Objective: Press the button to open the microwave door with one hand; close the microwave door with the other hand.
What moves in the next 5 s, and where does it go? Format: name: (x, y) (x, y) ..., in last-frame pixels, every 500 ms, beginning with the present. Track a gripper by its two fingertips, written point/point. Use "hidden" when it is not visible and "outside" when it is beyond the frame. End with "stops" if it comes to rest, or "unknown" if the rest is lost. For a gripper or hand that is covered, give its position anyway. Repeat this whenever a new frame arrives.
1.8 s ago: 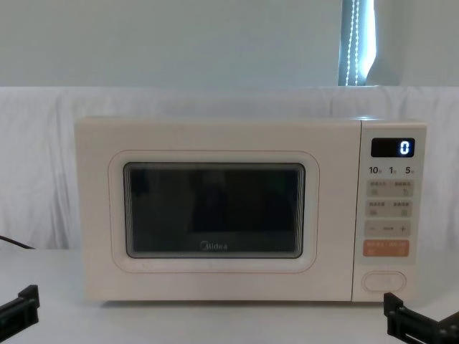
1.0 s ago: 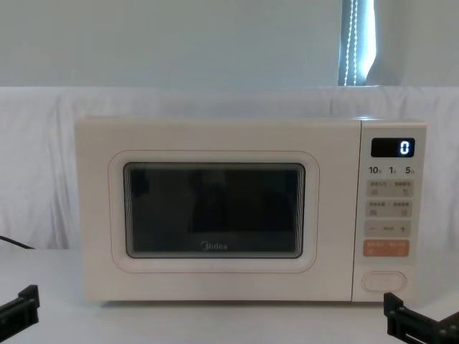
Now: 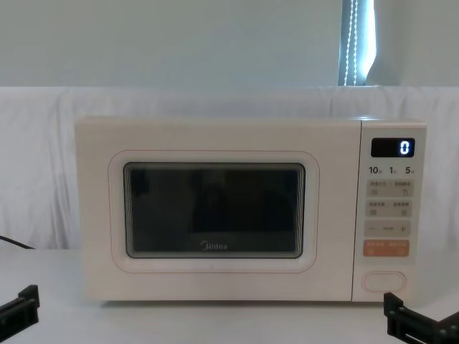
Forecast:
right gripper: (389, 301)/(458, 286) (389, 301)/(458, 286) (389, 301)/(458, 286) (390, 300)/(458, 286) (399, 298)/(454, 287) (418, 296)/(440, 291) (428, 295)/(435, 294) (426, 284)/(433, 283) (409, 272)/(415, 271) (396, 276)/(402, 276) (394, 278)/(401, 278)

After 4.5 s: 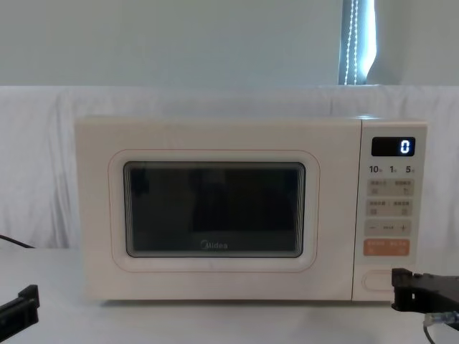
cream microwave door: (218, 210) (218, 210) (218, 210) (218, 210) (218, 210) (219, 213) (213, 226) (172, 241) (145, 247) (138, 248) (138, 248)
right gripper: (396, 276)/(402, 276) (394, 278)/(401, 278) (393, 280)/(399, 280) (391, 282)/(397, 282) (390, 280)/(396, 280) (387, 278)/(393, 278) (384, 277)/(390, 277) (386, 281)/(393, 281) (395, 290)/(402, 290) (419, 298)/(426, 298) (444, 301)/(449, 300)

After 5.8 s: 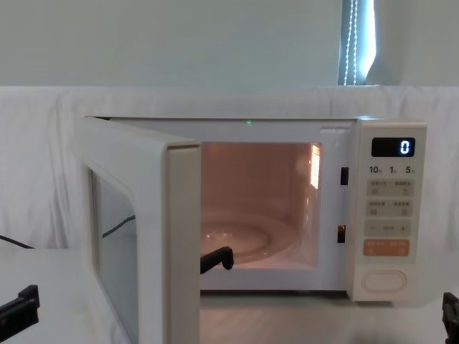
cream microwave door: (138, 248) (138, 248) (138, 248) (138, 248) (138, 248) (138, 248) (143, 247) (171, 244) (200, 240) (210, 234) (217, 227)
left gripper: (33, 295)/(0, 298) (27, 294)/(0, 297) outside outside outside outside (92, 161)/(84, 160) (134, 166)/(127, 165) (177, 170)/(169, 170) (203, 165)/(196, 164) (225, 156)/(218, 156)
right gripper: (448, 301)/(458, 298) (431, 300)/(458, 294) (423, 301)/(458, 292) stops

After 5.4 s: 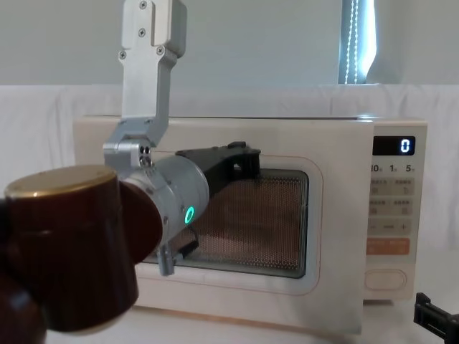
cream microwave door: (222, 221) (221, 216) (221, 213) (219, 211) stops
left gripper: (242, 150)/(236, 150) (238, 146)/(231, 146) (238, 143)/(232, 143) (237, 147)/(231, 147) (239, 147)/(232, 147) (241, 143)/(235, 143) (238, 144)/(232, 144) (217, 161)/(210, 161) (187, 183)/(180, 183) (128, 230)/(121, 230) (96, 273)/(89, 273)

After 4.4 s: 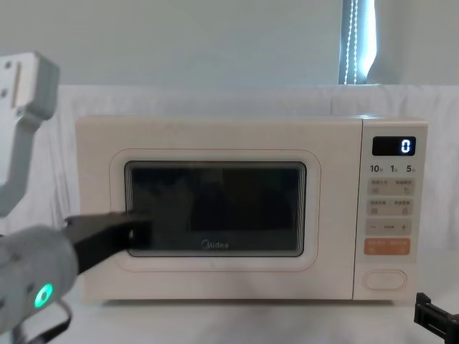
left gripper: (135, 220)/(128, 220) (101, 270)/(94, 270) (75, 286)/(67, 286) (77, 287)/(70, 287) (78, 287)/(71, 287) (80, 286)/(71, 286) (88, 285)/(65, 286) (100, 284)/(57, 285) (111, 283)/(45, 286) (115, 283)/(42, 286) (115, 283)/(42, 286)

